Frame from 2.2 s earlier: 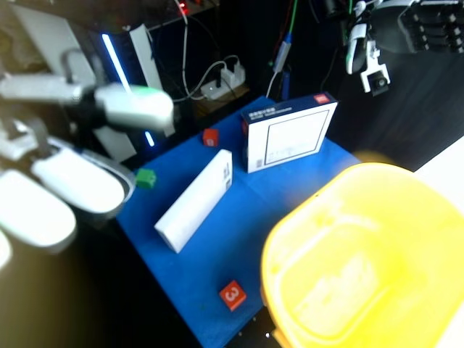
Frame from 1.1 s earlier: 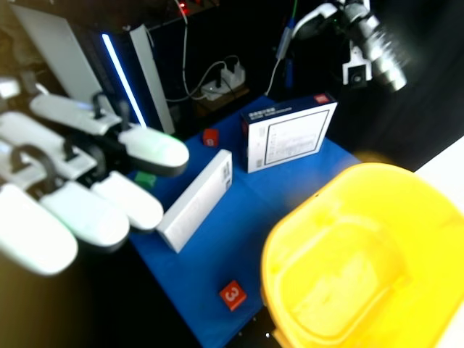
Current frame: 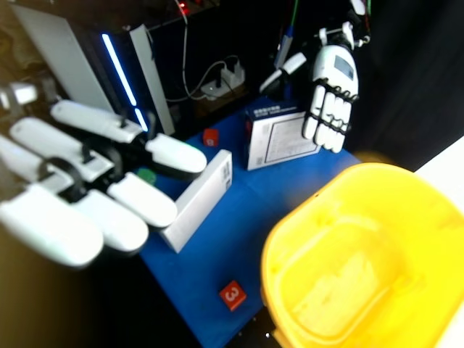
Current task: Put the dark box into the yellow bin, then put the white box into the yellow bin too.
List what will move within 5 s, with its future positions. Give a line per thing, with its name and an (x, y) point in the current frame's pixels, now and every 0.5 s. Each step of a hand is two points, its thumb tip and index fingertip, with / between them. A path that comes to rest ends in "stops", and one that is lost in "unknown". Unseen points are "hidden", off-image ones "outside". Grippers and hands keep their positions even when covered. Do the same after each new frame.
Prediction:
dark box with white face: (289, 130) (290, 130) (301, 128) (327, 108) (360, 83) (389, 84) (397, 86) (404, 89) (406, 119) (395, 233) (391, 270)
left robot hand: (127, 187)/(205, 164) (128, 189)/(202, 172) (135, 190)/(209, 174) (152, 189)/(227, 172) (173, 184)/(250, 165) (194, 174)/(273, 150) (202, 156)/(284, 129) (210, 138)/(296, 108) (218, 121)/(306, 88) (222, 116)/(306, 78) (211, 128)/(289, 86)
right robot hand: (261, 91)/(307, 138) (283, 101)/(293, 138) (298, 93)/(300, 125) (326, 64)/(330, 99) (357, 29)/(374, 62) (378, 21)/(415, 42) (383, 34)/(421, 54) (388, 47)/(428, 65) (388, 67)/(441, 67) (377, 94)/(463, 45) (376, 96)/(463, 50)

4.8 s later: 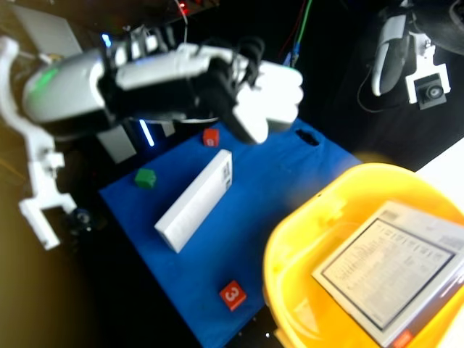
dark box with white face: (395, 275) (384, 264) stops
slim white box: (195, 201) (195, 201) (194, 201) (193, 201) (192, 201) (188, 202) (217, 180) (241, 169) (264, 160) (277, 169) (283, 191)
left robot hand: (219, 116)/(302, 78) (199, 145)/(270, 98) (192, 161)/(261, 132) (184, 176)/(252, 166) (178, 188)/(242, 192) (178, 187)/(229, 190) (202, 164)/(261, 160) (222, 153)/(288, 141) (242, 145)/(315, 126) (256, 150)/(338, 131) (265, 166)/(358, 149)
right robot hand: (377, 94)/(463, 47) (373, 99)/(463, 54) (395, 69)/(463, 36) (417, 39)/(463, 18) (434, 15)/(463, 4) (431, 18)/(463, 4) (430, 47)/(463, 7) (389, 58)/(461, 28) (339, 66)/(459, 55) (309, 61)/(441, 55) (293, 48)/(413, 39)

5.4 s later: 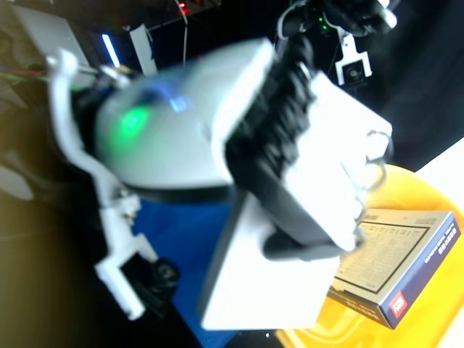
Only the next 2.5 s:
dark box with white face: (384, 264) (384, 266) (384, 268) (384, 272) (384, 276) hidden
slim white box: (289, 209) (310, 222) (331, 235) (345, 245) (352, 250) hidden
left robot hand: (272, 178)/(373, 163) (298, 185)/(411, 158) (323, 193)/(448, 153) (334, 196)/(463, 144) (316, 190)/(463, 130) (290, 181)/(463, 120)
right robot hand: (281, 38)/(390, 25) (280, 36)/(389, 18) (279, 35)/(388, 10) (275, 31)/(390, 8) (279, 39)/(395, 19) (289, 56)/(401, 33)

